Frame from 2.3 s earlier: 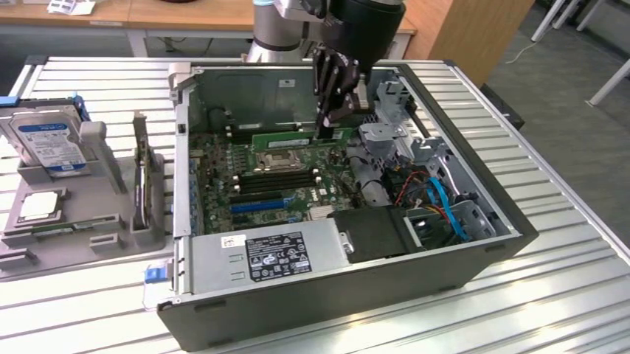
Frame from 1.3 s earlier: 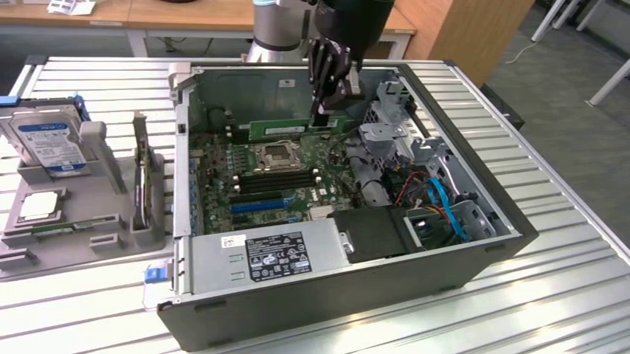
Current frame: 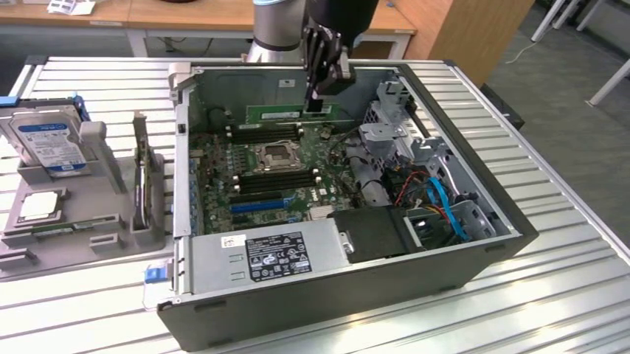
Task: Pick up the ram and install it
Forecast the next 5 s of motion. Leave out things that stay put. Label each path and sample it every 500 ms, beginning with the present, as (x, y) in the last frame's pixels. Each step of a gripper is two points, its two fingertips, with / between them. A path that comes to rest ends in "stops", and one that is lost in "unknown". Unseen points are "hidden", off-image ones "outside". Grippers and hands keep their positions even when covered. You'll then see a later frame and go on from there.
green RAM stick: (292, 113) (291, 112) (291, 112) (291, 113) (291, 115) (291, 118) (291, 121) (290, 126) (289, 130) (288, 133) (288, 137)
gripper: (310, 109)/(311, 109) (310, 107)/(310, 108) (310, 107)/(310, 108) (310, 109)/(310, 109) (310, 111)/(310, 112) (309, 114)/(310, 115) (309, 119)/(309, 119) (308, 123)/(308, 124) (306, 128)/(307, 128) (306, 130)/(306, 131) (305, 135)/(305, 135)

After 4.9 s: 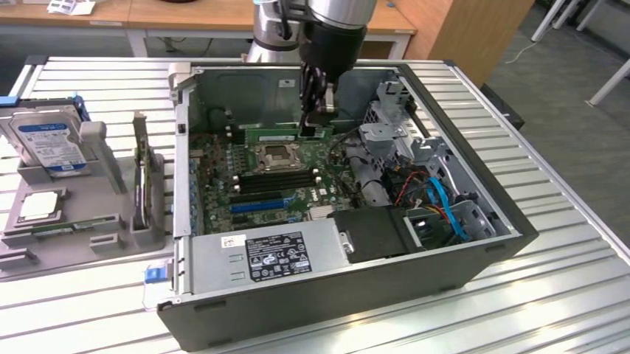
green RAM stick: (288, 136) (288, 140) (287, 144) (286, 149) (285, 152) (284, 155) (284, 158) (283, 161) (282, 164) (282, 167) (281, 170)
gripper: (305, 134)/(305, 135) (304, 138)/(304, 139) (303, 143)/(303, 143) (301, 147)/(302, 148) (300, 151)/(300, 152) (299, 155)/(300, 156) (299, 158)/(299, 159) (299, 160)/(299, 161) (299, 160)/(299, 161) (298, 163)/(298, 164) (297, 167)/(298, 168)

